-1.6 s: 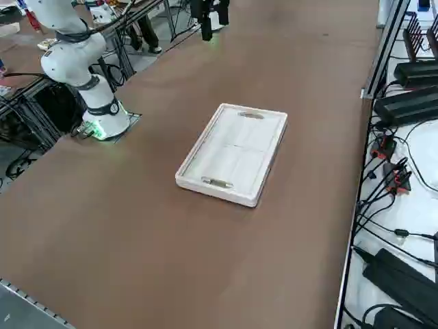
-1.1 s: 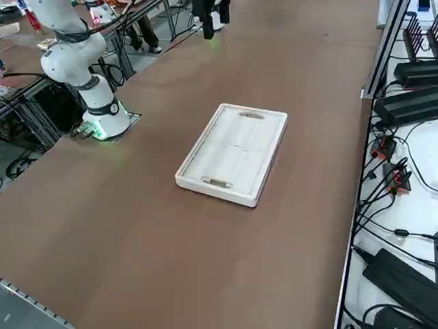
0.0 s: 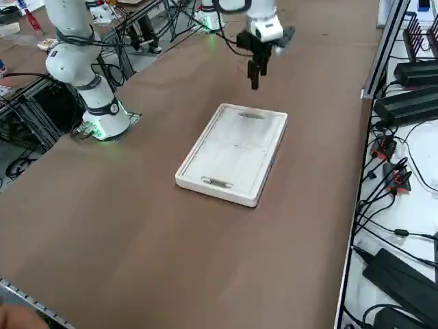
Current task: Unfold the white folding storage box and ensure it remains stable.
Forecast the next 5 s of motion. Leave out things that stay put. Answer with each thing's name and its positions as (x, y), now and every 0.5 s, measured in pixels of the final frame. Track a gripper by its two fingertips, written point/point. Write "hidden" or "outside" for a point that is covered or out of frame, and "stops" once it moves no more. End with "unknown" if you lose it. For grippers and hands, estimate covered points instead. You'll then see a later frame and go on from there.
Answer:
gripper: (254, 87)/(264, 73) (258, 109)/(269, 95) (254, 116)/(265, 104) (253, 117)/(265, 105) (254, 114)/(264, 103) (253, 116)/(262, 105) (253, 116)/(262, 105) (252, 118)/(260, 108) (253, 119)/(259, 111) (254, 118)/(256, 115) (254, 117)/(256, 115)

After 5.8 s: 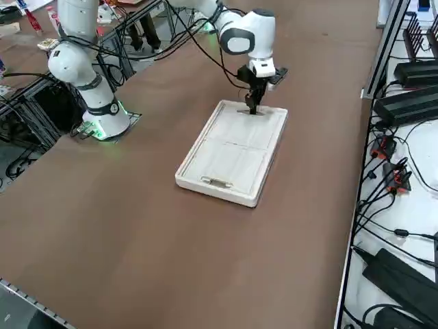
white folding storage box: (233, 152) (233, 148) (233, 144) (233, 140) (235, 139) (237, 138) (237, 138) (237, 137) (237, 137) (236, 136) (234, 135)
gripper: (254, 115)/(256, 112) (254, 105)/(256, 104) (255, 99)/(257, 97) (256, 91)/(258, 89) (258, 88)/(260, 87) (259, 86)/(261, 85) (261, 85)/(263, 84) (262, 85)/(264, 84) (259, 83)/(261, 82) (257, 80)/(258, 80) (254, 81)/(255, 81)

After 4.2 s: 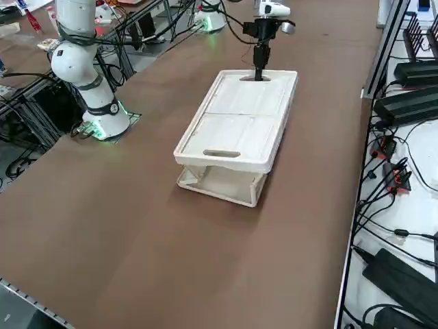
white folding storage box: (237, 136) (235, 135) (233, 134) (231, 133) stops
gripper: (258, 81)/(259, 81) (255, 80)/(256, 80) (252, 81)/(253, 81) (254, 79)/(256, 79) (254, 78)/(255, 78) (254, 77)/(255, 77) (254, 76)/(255, 77) (254, 76)/(256, 77) (254, 75)/(257, 76) (254, 73)/(257, 75) (257, 62)/(259, 64)

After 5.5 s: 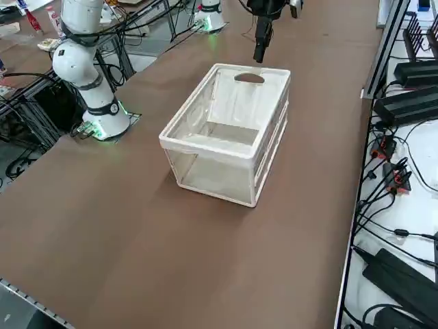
gripper: (256, 60)/(259, 62) (253, 58)/(256, 58) (249, 63)/(252, 59) (247, 87)/(248, 86) (247, 94)/(247, 94) (251, 98)/(251, 98) (252, 101)/(252, 100) (257, 103)/(257, 102) (264, 98)/(264, 98) (266, 100)/(266, 100) (263, 102)/(263, 102)

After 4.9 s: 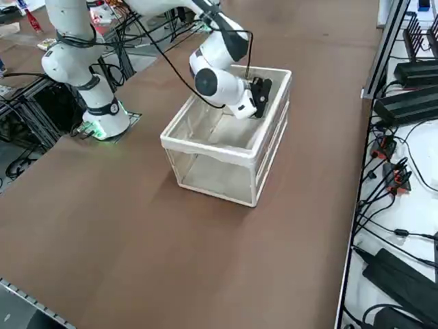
gripper: (265, 101)/(265, 101) (255, 105)/(255, 105) (236, 122)/(236, 122) (222, 146)/(222, 146) (209, 170)/(209, 170) (205, 178)/(205, 178) (208, 178)/(208, 177) (218, 157)/(218, 157) (229, 106)/(230, 105) (225, 102)/(226, 101) (228, 91)/(233, 83)

